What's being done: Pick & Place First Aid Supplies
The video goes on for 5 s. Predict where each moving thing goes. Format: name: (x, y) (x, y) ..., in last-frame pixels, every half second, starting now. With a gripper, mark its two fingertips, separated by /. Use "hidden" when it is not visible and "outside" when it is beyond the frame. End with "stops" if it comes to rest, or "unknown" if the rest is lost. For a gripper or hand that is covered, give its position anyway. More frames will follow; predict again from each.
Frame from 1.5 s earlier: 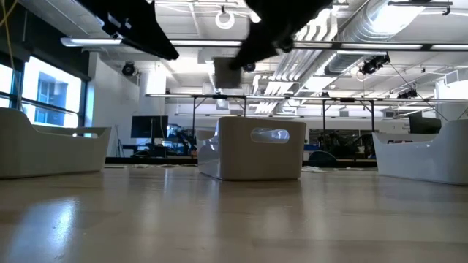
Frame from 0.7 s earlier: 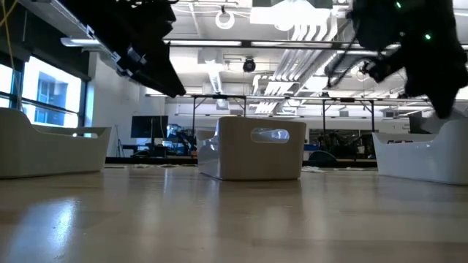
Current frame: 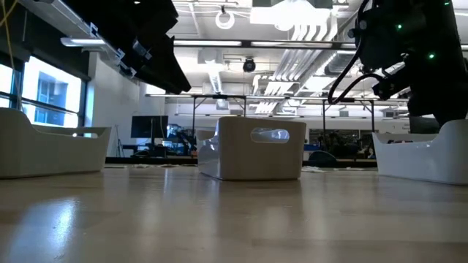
white plastic bin with handle slots: (252, 148) (252, 148) (252, 148) (252, 148) (258, 148) (264, 148) stops
wrapped adhesive bandage: (312, 169) (312, 169) (312, 169) (312, 169) (312, 169) (312, 169) (312, 169) (312, 169) (312, 169) (312, 169) (297, 155)
robot's right gripper: (456, 134)/(456, 132) (383, 104)/(385, 101) (262, 67)/(260, 70) (264, 111)/(259, 113) (286, 124)/(279, 129) (303, 105)/(293, 118) (273, 80)/(272, 84) (296, 132)/(302, 133) (303, 160)/(309, 160) (297, 169)/(303, 169) (298, 169)/(301, 169)

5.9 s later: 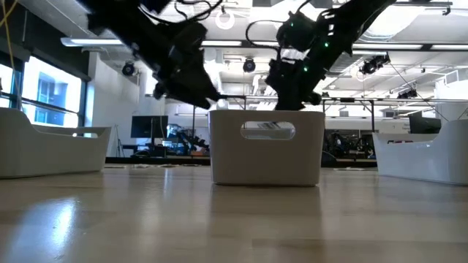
wrapped adhesive bandage: (272, 130) (261, 120) (251, 110) (240, 99) (227, 93) (214, 86) (179, 73) (91, 91) (67, 122) hidden hidden
robot's left gripper: (210, 105)/(218, 97) (224, 103)/(233, 96) (238, 100)/(246, 92) (238, 104)/(241, 100) (240, 94)/(243, 90) (231, 104)/(231, 104) (183, 90)/(183, 90) (71, 96)/(71, 96) (38, 139)/(38, 139) (39, 131)/(40, 131) (136, 94)/(139, 93)
robot's right gripper: (274, 122)/(274, 122) (251, 99)/(251, 99) (240, 84)/(240, 84) (240, 83)/(240, 83) (236, 74)/(236, 74) (236, 73)/(237, 73) (251, 76)/(256, 77) (255, 91)/(259, 92) (263, 100)/(267, 100) (278, 131)/(282, 130) (284, 146)/(289, 146)

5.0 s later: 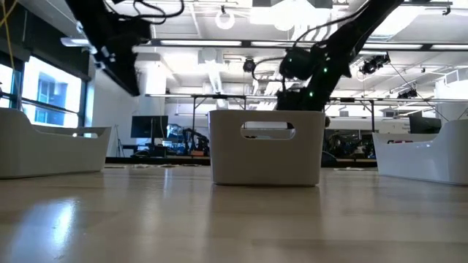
wrapped adhesive bandage: hidden hidden hidden hidden hidden (230, 74) (222, 79) (198, 87) (140, 88) (87, 89) hidden
robot's left gripper: (136, 94)/(139, 93) (146, 99)/(148, 98) (147, 99)/(149, 99) (166, 95)/(169, 93) (192, 76)/(194, 74) (223, 71)/(223, 74) (229, 82)/(227, 81) (210, 85)/(210, 85) (147, 75)/(147, 75) (73, 98)/(73, 98) (57, 139)/(57, 139)
robot's right gripper: (284, 146)/(289, 146) (295, 165)/(300, 164) (301, 172)/(305, 171) (302, 167)/(302, 167) (261, 118)/(261, 118) (238, 66)/(238, 66) (234, 58)/(234, 58) (230, 66)/(229, 69) (227, 71)/(227, 77) stops

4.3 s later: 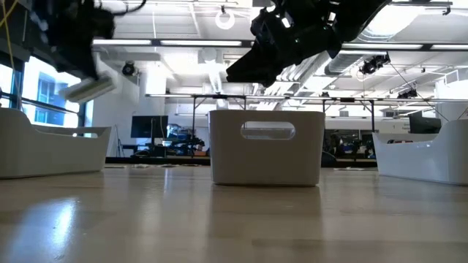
wrapped adhesive bandage: (143, 167) (143, 167) (143, 167) (143, 167) (143, 167) (143, 167) (143, 167) (143, 167) (143, 167) (143, 167) (121, 127)
robot's left gripper: (100, 77)/(100, 77) (57, 134)/(57, 134) (60, 140)/(61, 139) (99, 97)/(100, 96) (146, 127)/(148, 127) (146, 156)/(149, 157) (144, 157)/(147, 159) (140, 166)/(144, 169) (141, 166)/(144, 168) (144, 164)/(144, 164) (127, 122)/(127, 122)
robot's right gripper: (227, 71)/(228, 77) (227, 72)/(228, 78) (228, 72)/(228, 78) (229, 74)/(229, 81) (229, 74)/(229, 81) (230, 77)/(231, 84) (230, 79)/(231, 85) stops

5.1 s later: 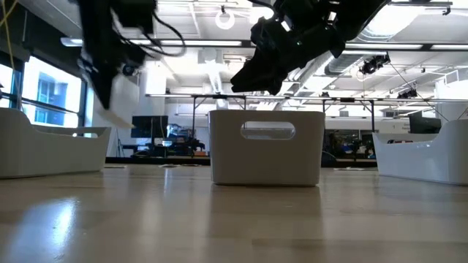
wrapped adhesive bandage: (114, 167) (114, 167) (114, 167) (114, 167) (114, 167) (114, 167) (114, 167) (114, 167) (132, 158) (124, 112) (104, 98)
robot's left gripper: (110, 109)/(110, 109) (44, 105)/(44, 105) (37, 131)/(37, 131) (136, 77)/(139, 76) (138, 116)/(144, 117) (125, 152)/(132, 154) (121, 166)/(129, 168) (118, 170)/(120, 170) (134, 163)/(135, 163) (173, 92)/(173, 92) (70, 58)/(70, 58)
robot's right gripper: (231, 81)/(232, 88) (230, 79)/(231, 86) (230, 80)/(232, 86) (230, 80)/(231, 85) (228, 92)/(229, 97) stops

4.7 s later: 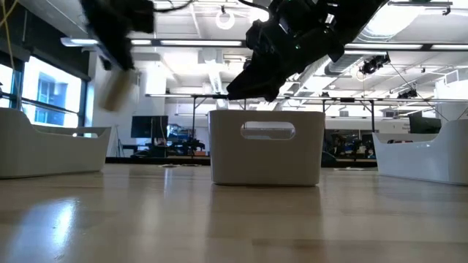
wrapped adhesive bandage: (118, 90) (95, 103) (72, 117) (50, 131) hidden hidden hidden hidden hidden hidden hidden
robot's left gripper: (130, 70)/(130, 70) (61, 73)/(61, 73) (57, 106)/(57, 106) (69, 131)/(69, 131) (80, 127)/(83, 124) (104, 107)/(108, 103) (145, 109)/(149, 106) (177, 138)/(180, 138) (170, 154)/(176, 153) (168, 166)/(174, 167) (172, 166)/(172, 167)
robot's right gripper: (228, 90)/(228, 96) (227, 89)/(228, 95) (226, 88)/(227, 94) (222, 81)/(223, 87) (222, 80)/(223, 86) (222, 80)/(223, 86) (222, 81)/(223, 87) (239, 86)/(240, 91) stops

